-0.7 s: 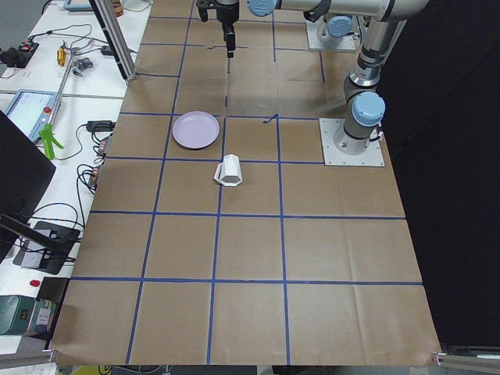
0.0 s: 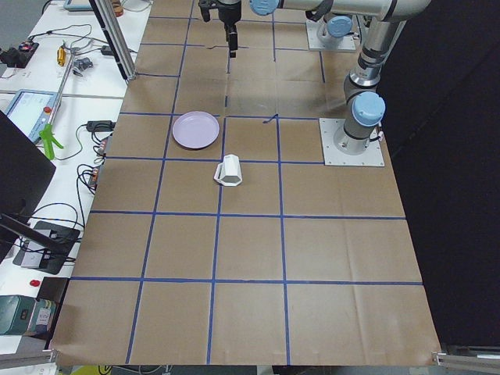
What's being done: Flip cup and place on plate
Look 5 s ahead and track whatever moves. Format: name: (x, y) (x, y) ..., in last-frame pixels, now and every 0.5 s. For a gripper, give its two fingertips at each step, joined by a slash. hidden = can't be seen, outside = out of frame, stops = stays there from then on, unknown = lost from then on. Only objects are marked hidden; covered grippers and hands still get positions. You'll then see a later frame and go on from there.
white faceted cup: (229, 170) (229, 170) (229, 170) (229, 170) (229, 170) (229, 170) (229, 170) (228, 170) (228, 170) (227, 168) (227, 153)
black robot gripper: (233, 58)/(233, 51) (230, 95)/(230, 88) (227, 133)/(228, 125) (225, 164)/(226, 158) (224, 162)/(225, 162) (223, 159)/(224, 166) (229, 164)/(229, 174) (229, 164)/(229, 173) (228, 163)/(228, 170) (227, 161)/(227, 167) (226, 145)/(226, 150)

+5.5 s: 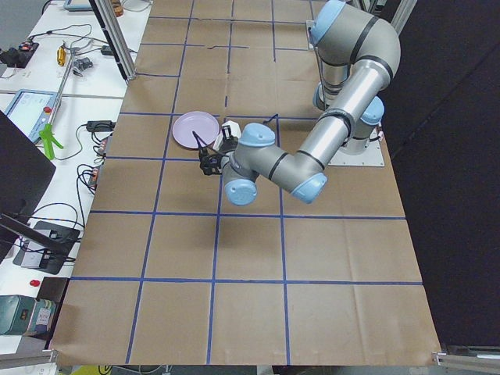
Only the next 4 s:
white faceted cup: (227, 137) (219, 114) (210, 92) (204, 88) (202, 102) (199, 113) (196, 124) stops
black robot gripper: (226, 127)/(226, 132) (217, 105)/(218, 107) (209, 84)/(210, 82) (204, 81)/(204, 78) (202, 95)/(202, 92) (200, 107)/(200, 103) (198, 119)/(199, 115) (212, 96)/(213, 90) (226, 73)/(226, 66)

